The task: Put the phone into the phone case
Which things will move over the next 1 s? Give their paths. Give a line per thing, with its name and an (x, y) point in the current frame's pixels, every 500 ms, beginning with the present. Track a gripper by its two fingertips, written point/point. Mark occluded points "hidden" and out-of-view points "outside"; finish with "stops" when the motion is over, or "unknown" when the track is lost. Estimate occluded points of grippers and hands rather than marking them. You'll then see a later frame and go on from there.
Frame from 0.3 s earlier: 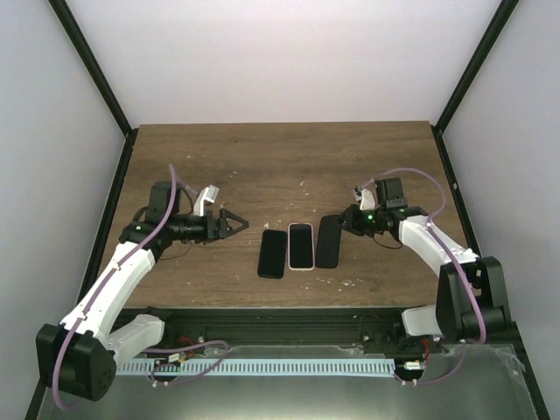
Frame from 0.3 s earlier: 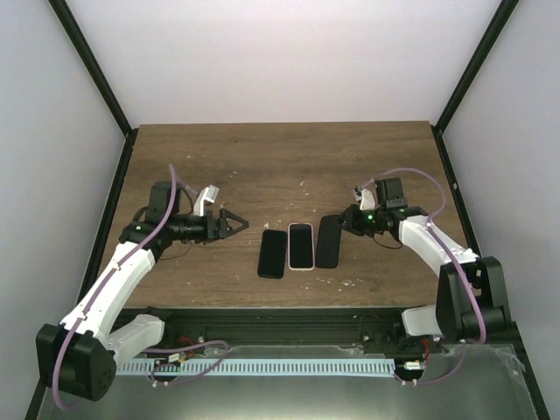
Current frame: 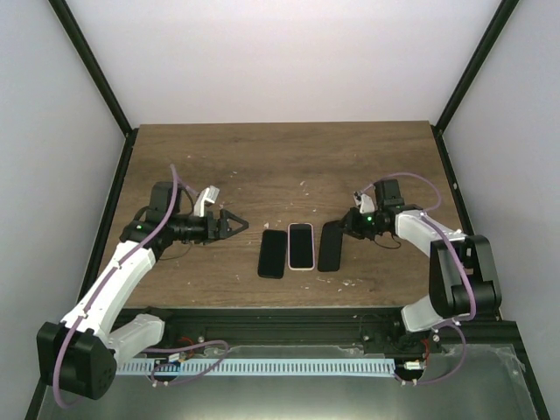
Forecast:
robot's left gripper: (232, 230)/(248, 225) (228, 227)/(245, 222) (206, 202)/(231, 198)
robot's right gripper: (336, 227)/(338, 228) (337, 226)/(347, 231) (346, 190)/(372, 199)

